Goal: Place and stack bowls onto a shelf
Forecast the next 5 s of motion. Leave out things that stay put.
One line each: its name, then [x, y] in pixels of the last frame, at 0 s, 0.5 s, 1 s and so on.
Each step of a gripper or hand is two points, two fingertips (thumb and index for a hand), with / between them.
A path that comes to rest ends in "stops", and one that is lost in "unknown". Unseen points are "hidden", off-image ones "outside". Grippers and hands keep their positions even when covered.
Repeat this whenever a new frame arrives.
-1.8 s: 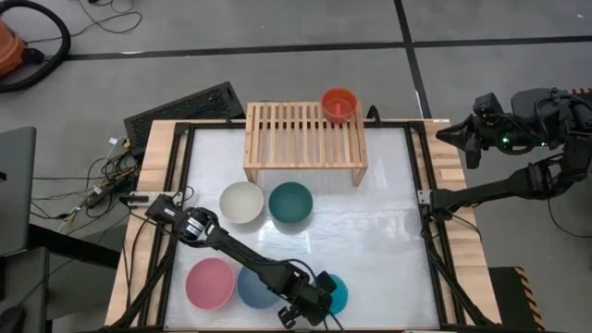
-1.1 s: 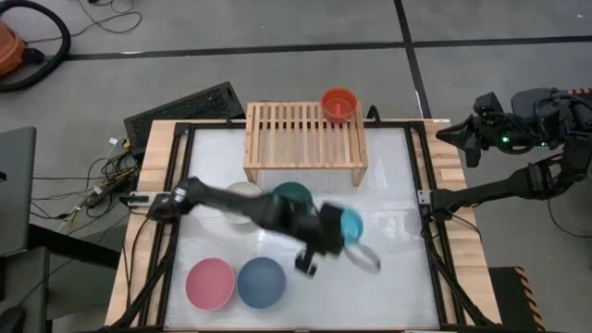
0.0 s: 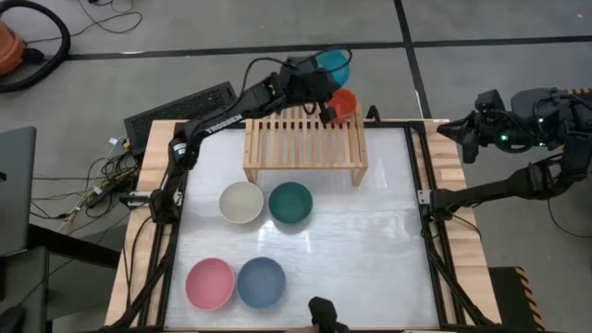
translucent blue cup: [331, 69] [340, 81] [339, 94] [339, 97] stops
human hand: [312, 331]/[316, 327] [325, 329]/[329, 319] [323, 329]/[327, 320] [327, 318]/[317, 308] [324, 326]/[321, 318] outside outside outside outside outside outside
robot's left gripper: [341, 85]/[341, 85] [349, 99]/[349, 99] [346, 111]/[346, 111] [346, 110]/[347, 111] [344, 94]/[346, 102] [319, 113]/[320, 122] [269, 186]/[268, 197] [254, 217]/[253, 233] [244, 218]/[246, 232] [246, 226]/[246, 227] [248, 242]/[248, 242]

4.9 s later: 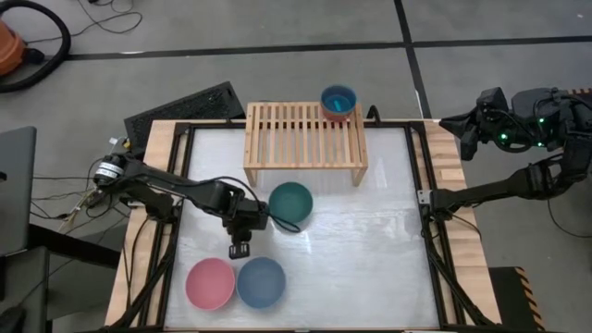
white bowl: [242, 203] [252, 147] [255, 121] [256, 102] [262, 105] stops
robot's left gripper: [249, 241]/[249, 241] [265, 183]/[265, 183] [264, 121]/[264, 121] [267, 121]/[267, 121] [268, 122]/[268, 122] [268, 123]/[270, 128] [272, 100]/[276, 114] [256, 153]/[256, 168] [240, 225]/[238, 241] [228, 252]/[225, 267] [224, 255]/[219, 269]

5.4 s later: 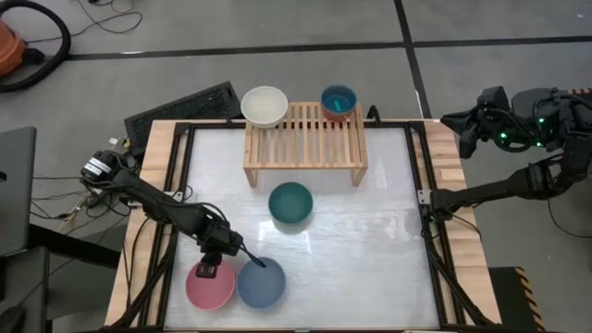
pink bowl: [210, 284] [217, 284] [235, 256] [260, 162] [244, 91] [256, 90] [257, 91] [259, 95] [261, 96] [263, 97] [265, 100]
robot's left gripper: [220, 259]/[218, 265] [218, 267]/[218, 267] [231, 243]/[231, 243] [244, 158]/[244, 158] [230, 95]/[230, 95] [237, 94]/[237, 94] [242, 94]/[242, 94] [244, 94]/[244, 94] [243, 95]/[243, 95] [248, 98]/[248, 98] [248, 98]/[248, 98]

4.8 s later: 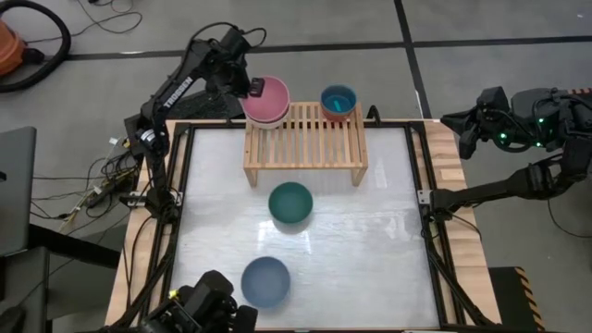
dark green bowl: [290, 203] [290, 203] [290, 203] [290, 203] [290, 203] [289, 200] [286, 197] [284, 189] [290, 165] [295, 142] [262, 78]
robot's left gripper: [247, 98]/[247, 98] [247, 98]/[251, 99] [237, 87]/[247, 89] [259, 106]/[265, 109] [287, 179]/[289, 192] [282, 208]/[282, 226] [281, 214]/[277, 231] [281, 214]/[281, 215] [286, 224]/[286, 224] [306, 170]/[306, 170] [274, 97]/[274, 97]

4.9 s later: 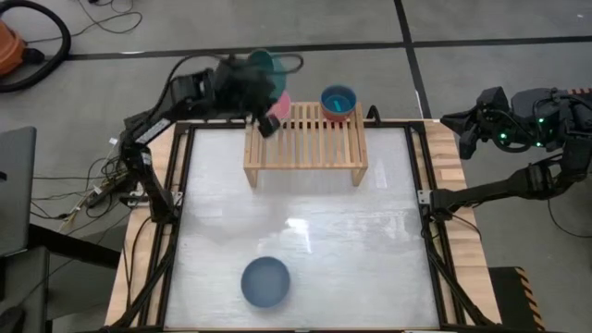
dark green bowl: [262, 76] [262, 85] [262, 94] [264, 99] stops
robot's left gripper: [279, 101]/[279, 101] [266, 110]/[266, 110] [267, 119]/[267, 119] [269, 122]/[269, 122] [266, 114]/[266, 122] [265, 102]/[267, 111] [265, 110]/[265, 111] [268, 117]/[268, 117] [270, 117]/[270, 117] [268, 217]/[267, 230] [261, 261]/[260, 280]

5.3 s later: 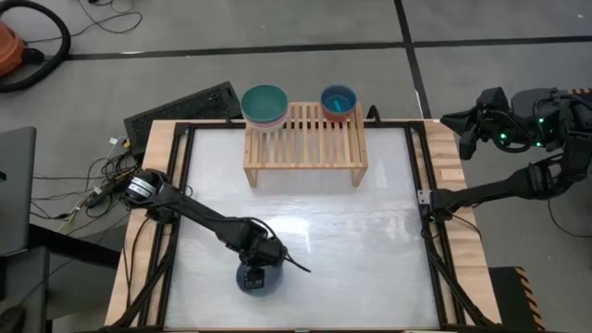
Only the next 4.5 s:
slate blue bowl: [260, 273] [273, 279] [271, 278] [270, 277] [266, 234] [261, 164] [256, 94] [258, 84] [260, 90] [263, 96]
robot's left gripper: [256, 258]/[257, 275] [265, 259]/[267, 277] [269, 247]/[270, 265] [271, 254]/[271, 262] [264, 253]/[264, 253] [271, 175]/[271, 175] [239, 84]/[239, 84] [243, 84]/[243, 84] [246, 92]/[247, 93] [243, 91]/[252, 94]

